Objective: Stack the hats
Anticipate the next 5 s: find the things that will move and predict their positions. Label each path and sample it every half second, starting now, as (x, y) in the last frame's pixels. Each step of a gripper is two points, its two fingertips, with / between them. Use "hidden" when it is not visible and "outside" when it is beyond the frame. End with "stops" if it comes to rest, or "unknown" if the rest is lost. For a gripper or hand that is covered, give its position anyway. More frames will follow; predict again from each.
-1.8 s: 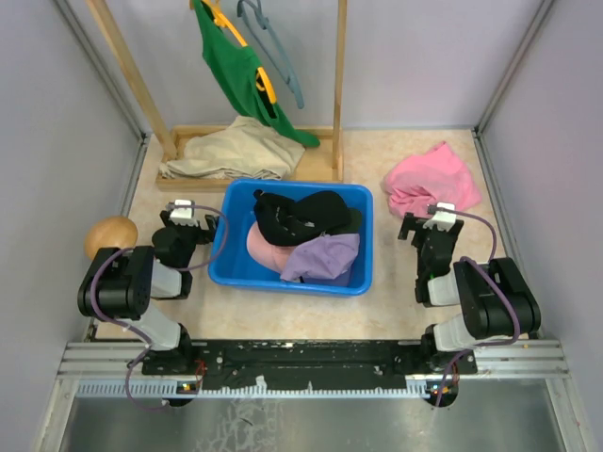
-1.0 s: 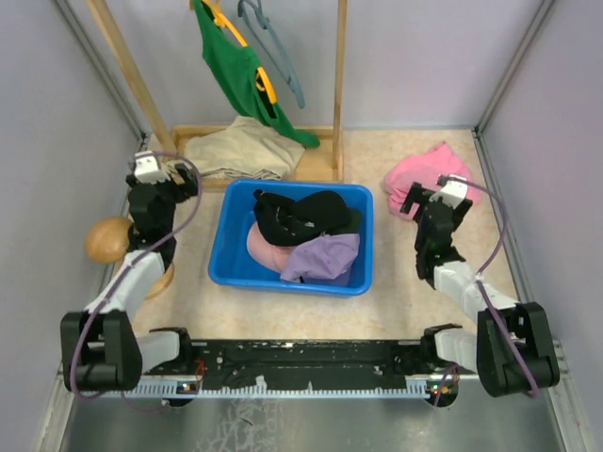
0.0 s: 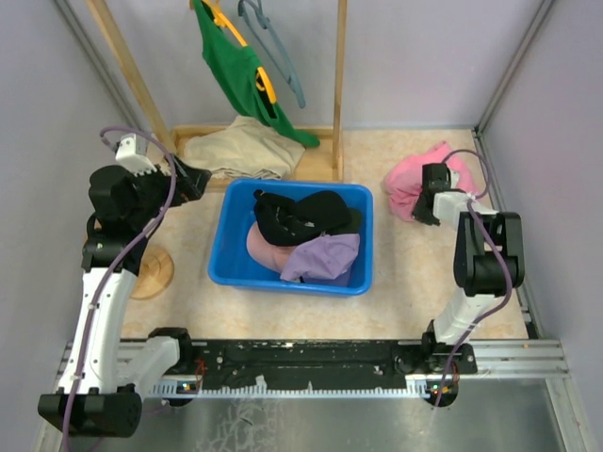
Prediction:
pink cloth: (430, 182) (438, 166) (446, 151) (448, 151) (449, 152) (449, 152) (449, 152) (452, 151) (462, 149) (469, 147) (472, 147)
blue plastic bin: (293, 237) (293, 237) (293, 237) (293, 237) (292, 238) (322, 232) (375, 227) (433, 208) (425, 194) (409, 170) (396, 151)
purple cap: (321, 258) (321, 258) (321, 258) (321, 258) (320, 258) (350, 253) (402, 249) (440, 232) (421, 218) (396, 187) (377, 160)
black cap: (300, 216) (300, 216) (300, 216) (300, 216) (297, 217) (321, 213) (369, 208) (428, 187) (424, 177) (413, 154) (404, 135)
pink cap: (275, 247) (275, 247) (275, 247) (275, 247) (272, 248) (295, 242) (340, 236) (391, 199) (387, 182) (380, 158) (375, 140)
dark green cap: (343, 230) (343, 230) (343, 230) (343, 230) (343, 231) (373, 229) (426, 229) (473, 229) (455, 222) (425, 198) (396, 175)
robot's left gripper: (182, 178)/(209, 172) (186, 184)/(214, 182) (179, 195)/(208, 190) (189, 203)/(216, 196) (182, 198)/(211, 190) (182, 199)/(210, 191) (183, 195)/(212, 188) (187, 200)/(215, 193) (190, 206)/(217, 199) stops
robot's right gripper: (421, 220)/(421, 220) (426, 187)/(427, 188) (421, 164)/(422, 164) (383, 184)/(400, 189) (355, 215)/(373, 218) (390, 217)/(394, 217) (451, 218)/(455, 220) (502, 233)/(506, 238) (485, 233)/(487, 238) (462, 214)/(462, 219) (426, 188)/(426, 193)

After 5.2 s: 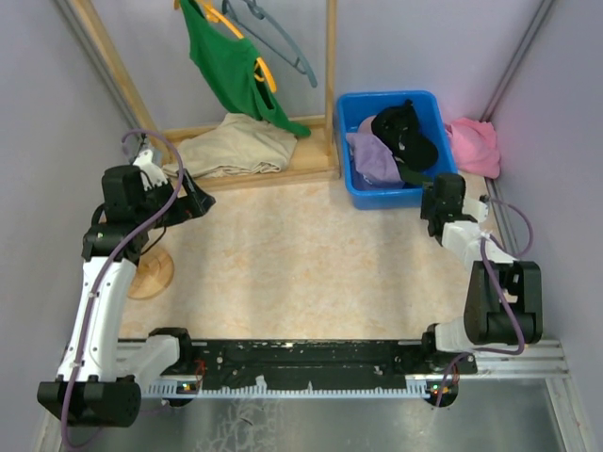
wooden hat stand: (129, 256) (129, 256) (129, 256) (129, 256) (129, 256) (129, 256) (129, 256) (129, 256) (129, 256) (135, 256) (142, 255)
robot's left gripper: (186, 208)/(213, 199) (210, 223)/(210, 223) (213, 206)/(213, 206) (205, 186)/(205, 186) (189, 185)/(189, 185) (192, 180)/(193, 179) (157, 175)/(178, 161) (93, 203)/(117, 175) (90, 225)/(107, 195) (90, 247)/(106, 216) (107, 243)/(121, 215)
robot's right gripper: (426, 185)/(425, 200) (436, 164)/(446, 192) (449, 156)/(462, 182) (443, 162)/(459, 187) (440, 163)/(458, 187) (423, 164)/(444, 182) (406, 168)/(428, 183) (388, 175)/(410, 186) (378, 168)/(403, 177) (375, 175)/(401, 183) (373, 175)/(399, 183)

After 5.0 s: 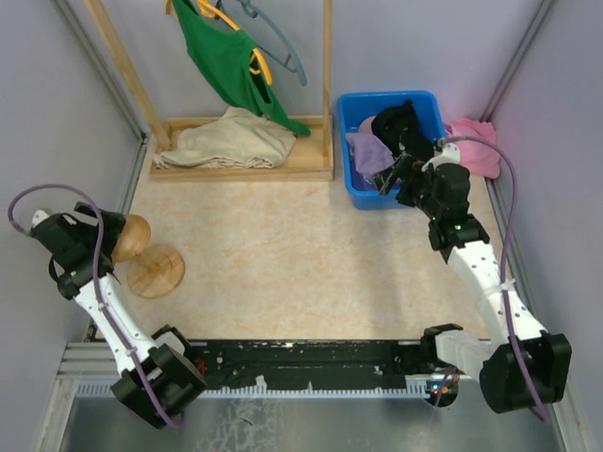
wooden hat stand: (142, 255) (155, 254) (176, 247) (213, 240) (250, 245) (269, 241) (280, 230) (277, 228) stops
robot's left gripper: (107, 244)/(120, 215) (130, 239)/(142, 215) (158, 228)/(168, 208) (196, 217)/(207, 199) (243, 227)/(254, 212) (264, 220)/(277, 206) (269, 207)/(285, 193) (262, 201)/(280, 190) (265, 202)/(282, 191) (250, 204)/(260, 189) (224, 200)/(235, 185)
robot's right gripper: (373, 175)/(399, 183) (364, 182)/(390, 189) (359, 184)/(385, 191) (359, 185)/(385, 191) (359, 185)/(386, 192) (373, 185)/(401, 194) (376, 172)/(404, 181) (372, 165)/(401, 171) (371, 168)/(400, 173) (372, 168)/(401, 174) (382, 172)/(386, 173)

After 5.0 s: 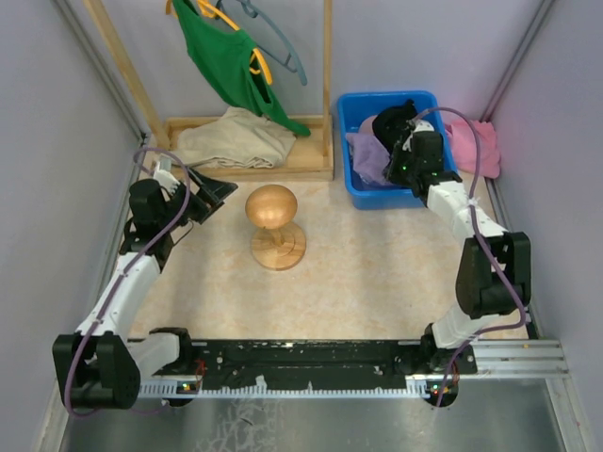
purple cap: (375, 160) (383, 157) (396, 155) (404, 162) (413, 165) (421, 162) (421, 163) (420, 163) (419, 146) (415, 113) (345, 141)
robot's left gripper: (223, 200)/(235, 185) (210, 188)/(227, 175) (214, 185)/(231, 175) (215, 187)/(232, 178) (219, 192)/(236, 183) (217, 193)/(234, 185) (217, 196)/(235, 188) (217, 197)/(235, 190) (217, 197)/(235, 190) (215, 191)/(233, 184) (203, 183)/(223, 173)
robot's right gripper: (383, 172)/(385, 173) (405, 123)/(405, 123) (408, 133)/(408, 134) (416, 130)/(432, 140) (408, 184)/(428, 195) (363, 169)/(390, 167) (365, 165)/(388, 158) (373, 170)/(393, 162) (400, 170)/(401, 170) (429, 136)/(431, 136) (376, 153)/(377, 152)

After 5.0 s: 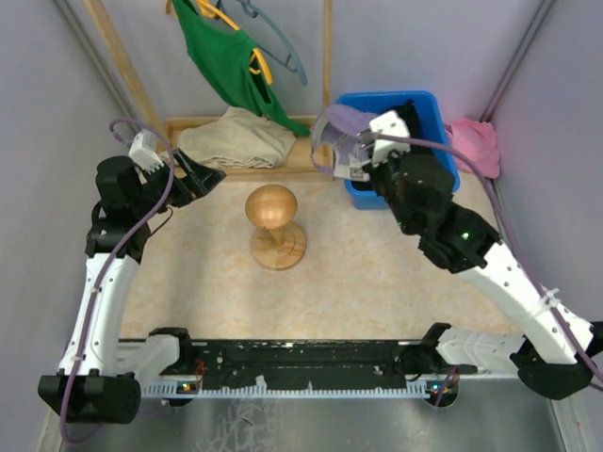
purple cap: (347, 139) (307, 173) (263, 214) (270, 222) (275, 226) stops
robot's left gripper: (203, 183)/(224, 173) (197, 184)/(216, 172) (199, 190)/(218, 177) (203, 194)/(221, 181) (210, 197)/(227, 185) (222, 177)/(239, 170) (237, 180)/(257, 178) (241, 179)/(252, 178) (230, 173)/(247, 171) (242, 181)/(254, 180) (237, 170)/(255, 170)
robot's right gripper: (377, 152)/(378, 151) (320, 185)/(321, 185) (279, 231)/(279, 230) (293, 274)/(301, 257) (296, 272)/(319, 250) (305, 272)/(329, 257) (320, 267)/(346, 253) (332, 256)/(360, 244) stops

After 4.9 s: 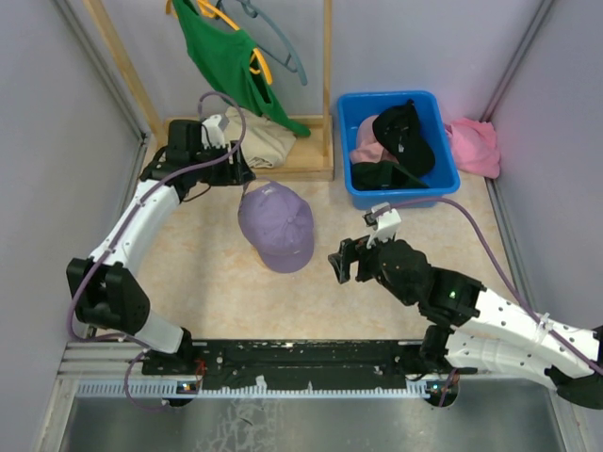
dark green cap: (389, 175) (389, 175) (389, 175) (389, 175) (389, 175) (389, 175) (389, 175) (389, 175) (389, 174) (391, 176) (396, 151)
robot's left gripper: (237, 177)/(255, 176) (241, 176)/(256, 176) (247, 184)/(250, 184) (233, 205)/(233, 205) (232, 226)/(232, 226) (222, 221)/(234, 218) (216, 214)/(235, 209) (209, 207)/(230, 202) (205, 204)/(228, 197) (203, 202)/(227, 196) (202, 180)/(226, 174)
robot's right gripper: (330, 255)/(359, 244) (331, 255)/(360, 244) (333, 256)/(362, 246) (347, 239)/(376, 233) (372, 188)/(401, 192) (384, 169)/(408, 177) (391, 174)/(401, 194) (401, 162)/(403, 185) (405, 159)/(406, 180) (404, 165)/(404, 165) (404, 144)/(404, 145)

